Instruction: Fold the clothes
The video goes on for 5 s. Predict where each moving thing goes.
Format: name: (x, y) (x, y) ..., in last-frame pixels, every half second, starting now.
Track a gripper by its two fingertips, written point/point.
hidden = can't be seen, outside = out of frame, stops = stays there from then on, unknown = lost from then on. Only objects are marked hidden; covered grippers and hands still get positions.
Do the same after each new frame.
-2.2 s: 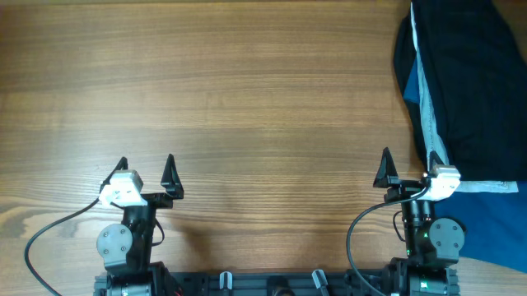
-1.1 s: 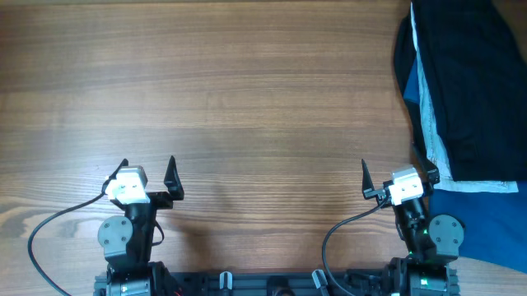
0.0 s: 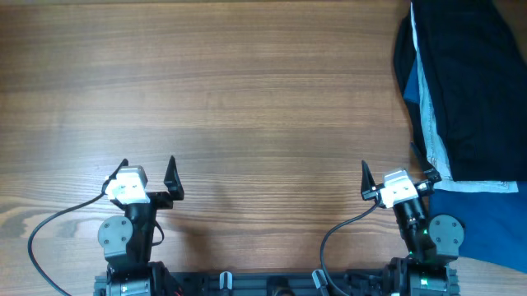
black shorts: (473, 95) (473, 95) (473, 95) (473, 95) (473, 95) (473, 95) (392, 106) (292, 120) (272, 123) (272, 123) (257, 115)
robot's left gripper: (128, 160)/(171, 158) (131, 159)/(174, 158) (126, 141)/(172, 143) (136, 113)/(175, 105) (161, 119)/(193, 108) (161, 119)/(192, 105) (161, 115)/(191, 100) (100, 118)/(126, 94) (145, 128)/(172, 110) (151, 116)/(166, 109) (157, 100)/(157, 100)
robot's right gripper: (366, 161)/(410, 143) (363, 156)/(407, 144) (374, 143)/(420, 131) (358, 73)/(390, 69) (419, 58)/(455, 74) (440, 82)/(463, 93) (484, 49)/(484, 49) (205, 123)/(209, 119) (299, 60)/(336, 55) (317, 59)/(349, 56) (321, 59)/(353, 56)

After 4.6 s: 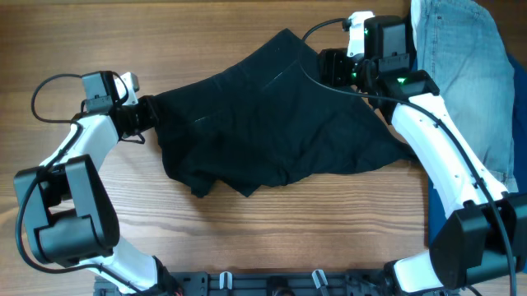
black shorts: (272, 123) (254, 113) (232, 104) (211, 94) (203, 90) (203, 90) (203, 90) (204, 92) (209, 101) stops
robot's left gripper: (151, 116)/(166, 109) (144, 76)/(144, 76) (106, 59)/(137, 37) (112, 93)/(145, 70) (111, 90)/(144, 68) (111, 89)/(144, 67) (112, 90)/(144, 68) (111, 89)/(144, 67) (115, 100)/(147, 77) (93, 146)/(123, 118) (106, 143)/(117, 136)
robot's right gripper: (319, 59)/(350, 56) (323, 59)/(354, 57) (315, 89)/(347, 87) (294, 161)/(302, 154) (354, 103)/(354, 102) (271, 92)/(290, 76) (264, 116)/(278, 100) (272, 123)/(272, 122) (236, 187)/(249, 161) (265, 122)/(290, 105) (263, 120)/(290, 103)

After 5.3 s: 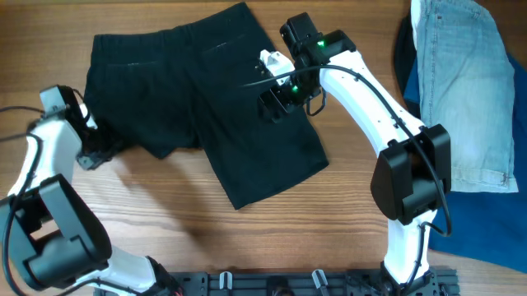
black shorts: (211, 103) (211, 118) (209, 119) (232, 112) (247, 107) (241, 111) (216, 129) (215, 129) (219, 124) (245, 104) (245, 104)
robot's left gripper: (116, 151)/(117, 151) (123, 180)/(136, 169) (89, 118)/(120, 90) (95, 114)/(128, 91) (107, 100)/(142, 85) (132, 114)/(146, 107) (94, 174)/(103, 154) (96, 139)/(120, 116) (101, 126)/(138, 108) (109, 123)/(147, 106) (113, 119)/(150, 102)
robot's right gripper: (262, 118)/(289, 100) (262, 119)/(290, 101) (263, 120)/(292, 104) (298, 99)/(328, 94) (320, 46)/(354, 43) (322, 48)/(356, 45) (316, 63)/(351, 61) (326, 87)/(361, 91) (336, 69)/(336, 69) (336, 43)/(373, 46) (282, 144)/(312, 138)

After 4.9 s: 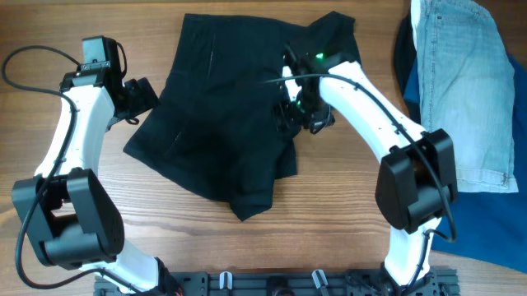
black shorts: (245, 104) (245, 104) (245, 104) (248, 102) (259, 95) stops
robot's right gripper: (279, 134)/(310, 128) (287, 162)/(308, 151) (290, 169)/(299, 163) (289, 160)/(290, 159) (350, 120)/(350, 120) (283, 87)/(312, 70) (328, 144)/(360, 151) (254, 123)/(283, 111) (298, 152)/(333, 148) (299, 202)/(329, 195) (283, 162)/(302, 154)

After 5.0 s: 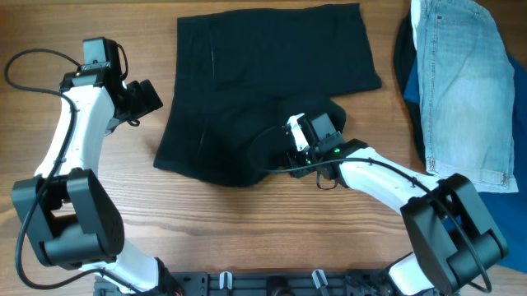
black shorts: (261, 93) (285, 101) (285, 101) (280, 102) (272, 103) (272, 103) (272, 103) (276, 106) (284, 115) (273, 117) (263, 120)
robot's left gripper: (118, 122)/(154, 104) (118, 122)/(154, 104) (118, 122)/(154, 105) (118, 122)/(154, 104) (118, 122)/(154, 104) (118, 120)/(154, 103) (118, 120)/(154, 102) (118, 120)/(154, 103) (118, 119)/(154, 101) (166, 97)/(200, 89) (203, 113)/(237, 113)
robot's right gripper: (283, 162)/(302, 154) (328, 146)/(351, 132) (351, 127)/(381, 141) (303, 116)/(304, 116) (278, 129)/(312, 118) (286, 168)/(309, 166) (282, 180)/(301, 175) (334, 155)/(335, 155) (402, 177)/(403, 177) (369, 113)/(407, 120) (365, 110)/(403, 116)

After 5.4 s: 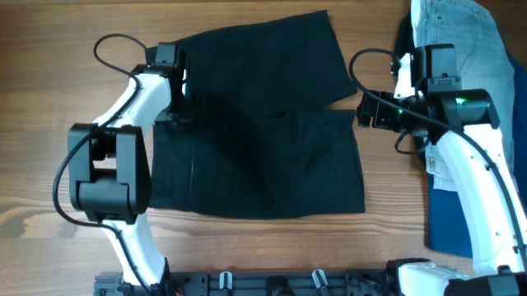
black shorts: (254, 122) (254, 122) (254, 122) (254, 122) (254, 122) (254, 122) (254, 115) (254, 107) (250, 120) (242, 124) (236, 119)
robot's left gripper: (163, 119)/(200, 117) (182, 119)/(221, 102) (163, 193)/(186, 161) (155, 211)/(163, 186) (162, 189)/(162, 189) (163, 189)/(163, 189) (164, 187)/(164, 187) (149, 152)/(150, 152) (145, 177)/(145, 177) (129, 164)/(129, 164) (116, 152)/(119, 123)
robot's right gripper: (359, 111)/(399, 118) (354, 124)/(391, 148) (340, 162)/(373, 186) (341, 161)/(376, 185) (337, 191)/(362, 209) (337, 208)/(357, 224) (342, 210)/(342, 210) (384, 141)/(385, 142) (376, 101)/(377, 101) (307, 56)/(307, 56) (282, 53)/(306, 53)

